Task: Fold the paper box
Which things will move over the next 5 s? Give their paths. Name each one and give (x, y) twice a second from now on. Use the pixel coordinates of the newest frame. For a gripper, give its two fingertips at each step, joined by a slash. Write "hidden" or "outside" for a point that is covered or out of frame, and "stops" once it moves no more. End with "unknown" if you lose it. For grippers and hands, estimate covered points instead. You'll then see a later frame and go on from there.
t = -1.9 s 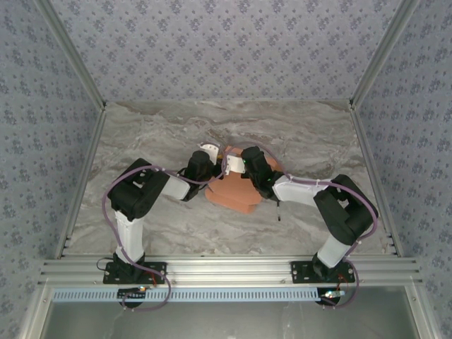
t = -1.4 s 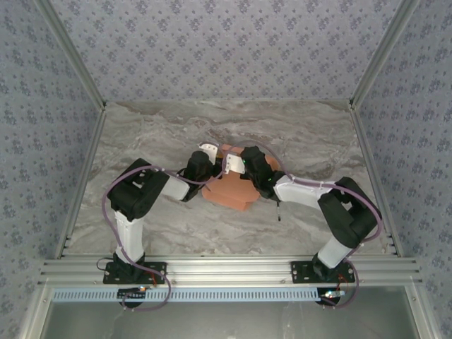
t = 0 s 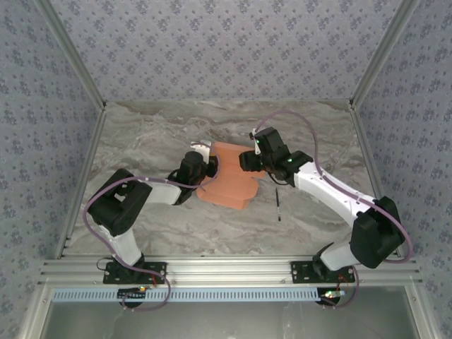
robot's right gripper: (244, 159)/(259, 156) (241, 149)/(253, 151) (243, 147)/(249, 149) (243, 150)/(253, 154) (252, 174)/(266, 176) (253, 173)/(265, 175) (250, 169)/(257, 170) (241, 167)/(248, 167) (241, 167)/(250, 167) (273, 157)/(285, 155) (272, 156)/(280, 155)

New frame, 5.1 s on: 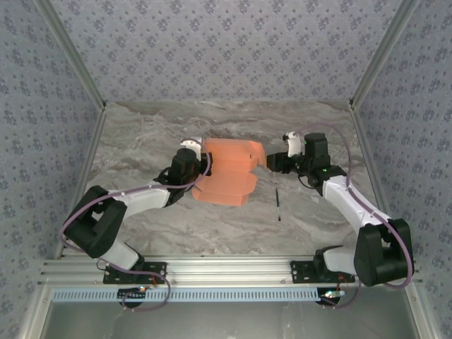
orange paper box: (227, 172) (226, 172) (225, 172) (225, 171) (225, 169) (226, 168) (225, 169) (222, 172) (219, 178) (217, 185) (219, 191)
robot's left gripper: (209, 153)/(210, 153) (209, 154)/(210, 154) (210, 154)/(210, 154) (209, 155)/(209, 155) (208, 155)/(208, 155) (209, 154)/(210, 154) (211, 154)/(212, 154) (210, 157)/(210, 157) (204, 159)/(204, 160) (204, 177)/(205, 177) (208, 175)/(214, 181)
robot's right gripper: (266, 158)/(274, 156) (252, 161)/(259, 157) (246, 163)/(253, 158) (243, 159)/(250, 154) (247, 152)/(251, 151) (250, 148)/(252, 148) (252, 146)/(255, 146) (238, 155)/(254, 150) (241, 157)/(260, 152) (261, 169)/(279, 166) (267, 176)/(285, 175)

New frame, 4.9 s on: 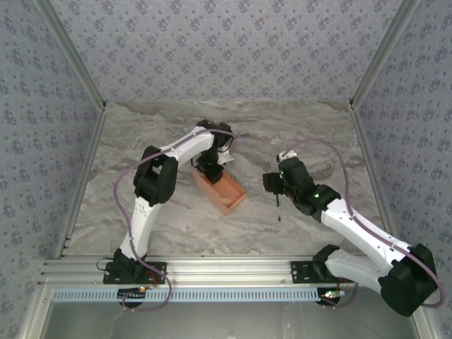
orange paper box: (219, 191) (220, 191) (219, 190) (217, 188) (215, 186) (213, 184) (211, 184) (209, 182) (206, 180) (206, 177) (208, 174)
robot's left gripper: (207, 178)/(211, 183) (214, 162)/(222, 170) (165, 147)/(178, 149) (171, 199)/(180, 196) (195, 179)/(202, 177) (199, 155)/(206, 153) (187, 159)/(194, 157) (186, 160)/(194, 158) (185, 165)/(192, 163) stops
robot's right gripper: (268, 176)/(286, 174) (250, 182)/(266, 180) (231, 191)/(242, 189) (220, 201)/(230, 199) (240, 184)/(250, 183) (233, 176)/(242, 171) (226, 176)/(229, 174) (227, 178)/(228, 177) (225, 178)/(226, 178) (226, 178)/(227, 177) (229, 177)/(229, 176)

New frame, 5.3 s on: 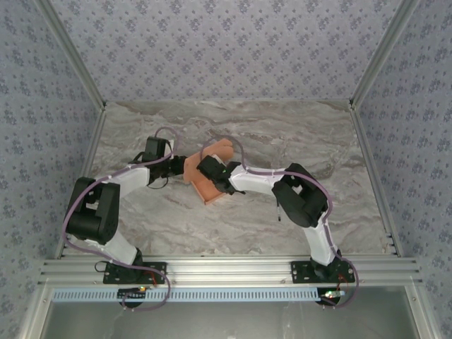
black pen: (278, 204) (278, 204) (278, 204) (278, 204) (278, 204) (278, 204) (278, 204) (278, 204) (278, 204) (269, 198) hidden
robot's left gripper: (181, 167)/(189, 165) (180, 166)/(188, 164) (180, 166)/(188, 164) (170, 177)/(179, 174) (173, 194)/(181, 191) (182, 186)/(190, 182) (185, 177)/(193, 174) (180, 176)/(189, 173) (178, 178)/(187, 175) (175, 180)/(185, 176) (165, 182)/(176, 178)
robot's right gripper: (233, 175)/(233, 174) (236, 175)/(237, 173) (234, 177)/(241, 171) (238, 182)/(251, 177) (229, 186)/(241, 183) (225, 197)/(236, 194) (248, 180)/(261, 179) (276, 202)/(287, 202) (274, 201)/(279, 200) (271, 195)/(272, 195) (222, 182)/(223, 181)

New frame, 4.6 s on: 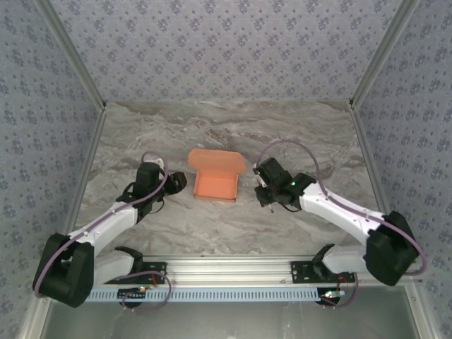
black pen: (266, 196) hidden (215, 185) (219, 186) (220, 184) (220, 184) (220, 184) (221, 182) (223, 179) (226, 176) (226, 176)
robot's left gripper: (174, 180)/(184, 177) (164, 183)/(174, 178) (160, 183)/(171, 178) (160, 183)/(171, 179) (163, 174)/(175, 171) (177, 167)/(188, 170) (189, 158)/(197, 162) (192, 159)/(196, 161) (197, 161)/(199, 162) stops
robot's right gripper: (263, 192)/(264, 192) (214, 178)/(215, 177) (210, 184)/(211, 182) (212, 186)/(215, 181) (224, 183)/(231, 174) (249, 168)/(259, 161) (241, 168)/(249, 162) (239, 166)/(242, 164) (240, 155)/(241, 155) stops

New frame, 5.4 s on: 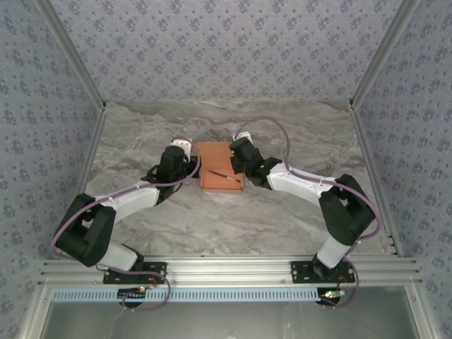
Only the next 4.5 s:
black pen: (225, 176) (224, 174) (224, 173) (224, 175) (223, 178) (224, 178) (227, 171) (216, 169) (214, 173) (218, 178)
robot's left gripper: (197, 158)/(199, 158) (185, 154)/(193, 155) (189, 158)/(200, 161) (184, 154)/(196, 158) (190, 157)/(200, 162) (196, 157)/(198, 158) (200, 153)/(200, 153) (198, 150)/(198, 150) (201, 155)/(201, 155) (202, 163)/(202, 163)
robot's right gripper: (242, 156)/(243, 155) (242, 155)/(242, 155) (240, 154)/(241, 154) (240, 153)/(241, 153) (240, 155)/(240, 154) (241, 155)/(241, 154) (244, 145)/(245, 145) (240, 140)/(241, 140) (241, 147)/(242, 147) (241, 153)/(242, 153)

